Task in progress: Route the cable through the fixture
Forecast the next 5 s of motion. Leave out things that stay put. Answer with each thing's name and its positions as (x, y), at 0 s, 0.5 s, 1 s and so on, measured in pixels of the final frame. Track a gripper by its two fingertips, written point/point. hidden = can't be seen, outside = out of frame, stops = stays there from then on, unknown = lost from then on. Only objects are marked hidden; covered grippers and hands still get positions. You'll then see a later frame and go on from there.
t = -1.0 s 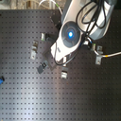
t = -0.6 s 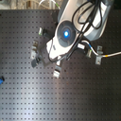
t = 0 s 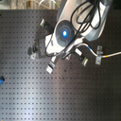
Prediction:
white cable with colored bands: (75, 41) (77, 41) (82, 40) (80, 39) (78, 38) (77, 38) (76, 38) (76, 39) (76, 42) (74, 42) (73, 41)
robot's right gripper: (63, 46)/(64, 46) (66, 47)/(67, 47) (74, 44)/(75, 44) (69, 45)/(69, 45) (68, 43)/(69, 44) (66, 41)/(67, 42) (66, 42)/(66, 42) (66, 45)/(67, 46) (70, 43)/(71, 43) (71, 42)/(72, 42) (67, 37)/(68, 37)

